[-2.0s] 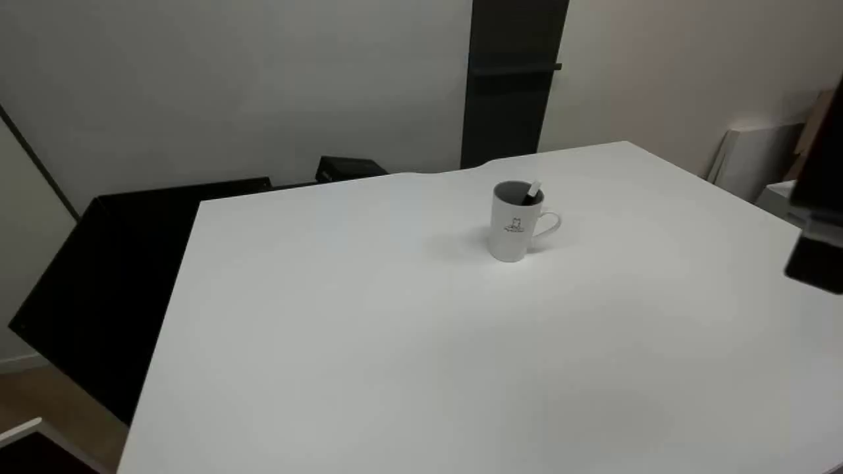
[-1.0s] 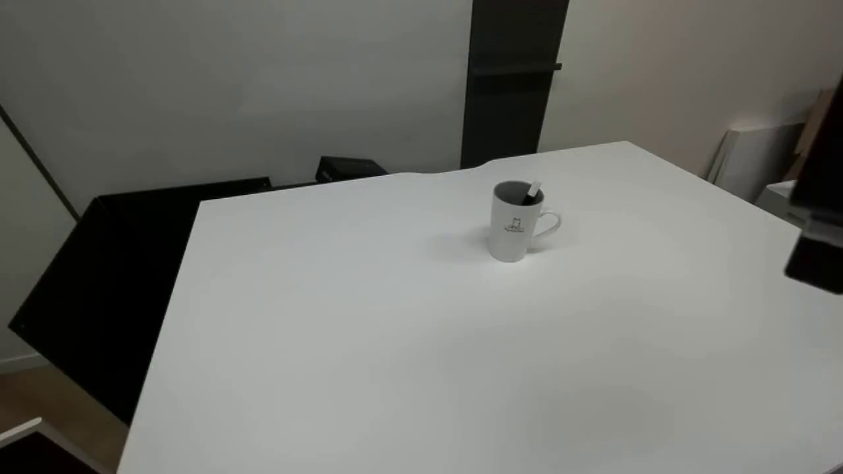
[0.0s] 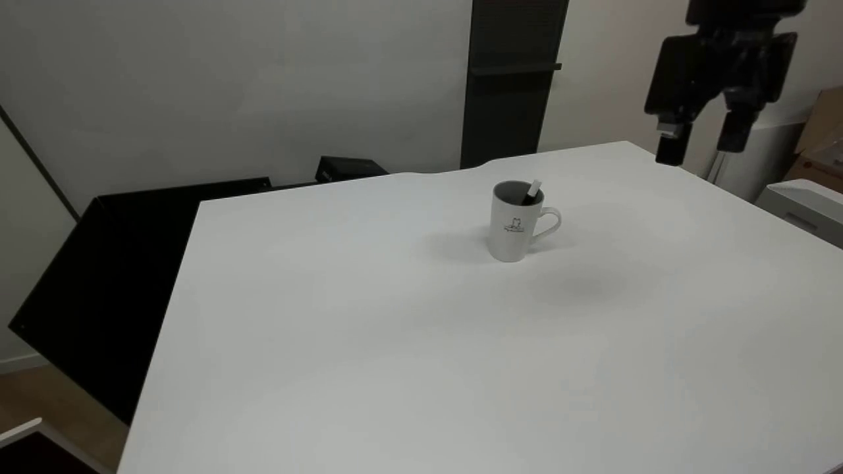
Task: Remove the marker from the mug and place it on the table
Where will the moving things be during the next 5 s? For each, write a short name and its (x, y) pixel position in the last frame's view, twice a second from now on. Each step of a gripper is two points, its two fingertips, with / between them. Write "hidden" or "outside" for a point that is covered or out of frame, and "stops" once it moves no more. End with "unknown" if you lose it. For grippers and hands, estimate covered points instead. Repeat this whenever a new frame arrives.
gripper: (725, 150)/(669, 162) (675, 140)/(625, 148) (639, 142)/(595, 147) (591, 159)/(550, 162) (569, 165)/(527, 165) (565, 175)/(523, 171) (564, 183)/(522, 177) (559, 185)/(517, 179) (557, 183)/(514, 177) (543, 182)/(516, 179) (532, 171)/(525, 170)

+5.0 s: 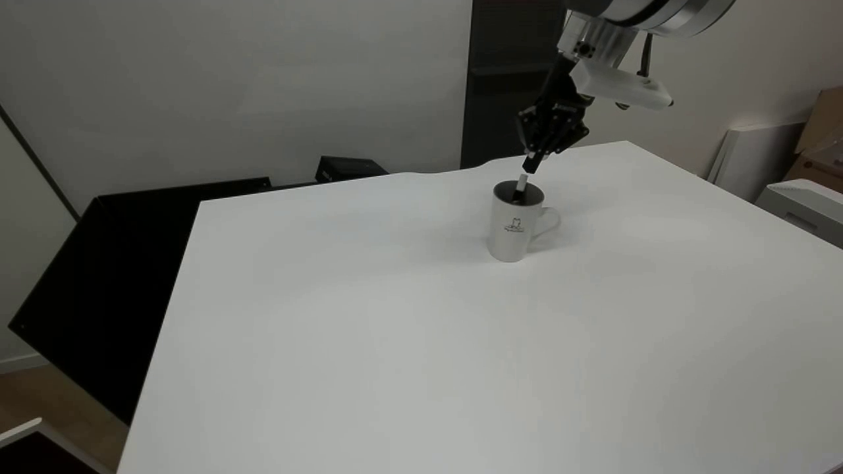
black marker with white cap: (514, 215) (514, 215) (514, 215) (514, 215) (514, 215) (517, 215) (520, 215) (527, 197) (540, 166) (556, 135) (590, 148)
gripper: (532, 171)/(525, 170) (543, 172)/(525, 170) (554, 172)/(517, 169) (555, 171)/(512, 169) (550, 177)/(511, 176) (539, 179)/(518, 180) (533, 177)/(522, 177) (537, 167)/(525, 167) (548, 125)/(537, 125) (560, 84)/(548, 84) (605, 95)/(592, 97)

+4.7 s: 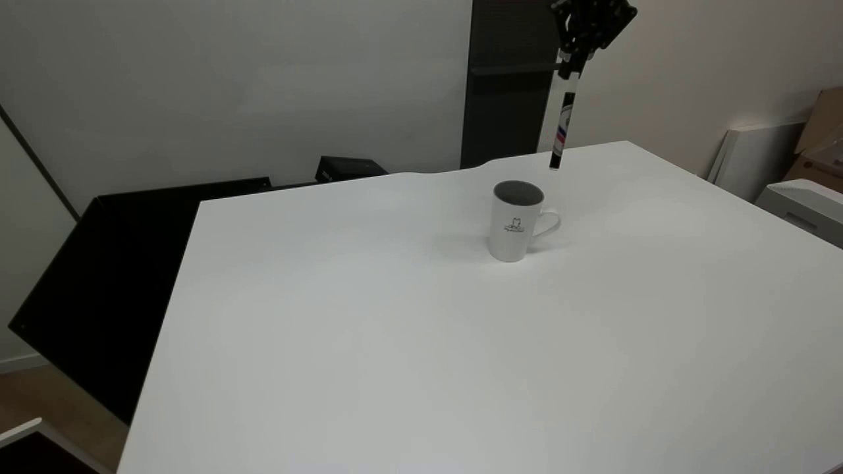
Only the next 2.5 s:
black marker with white cap: (564, 120) (613, 173) (663, 226) (673, 278) (674, 298) (663, 312)
gripper: (574, 75)/(561, 76) (631, 119)/(617, 121) (658, 185)/(645, 187) (666, 235)/(653, 237) (669, 251)/(652, 253) (653, 203)/(619, 211)

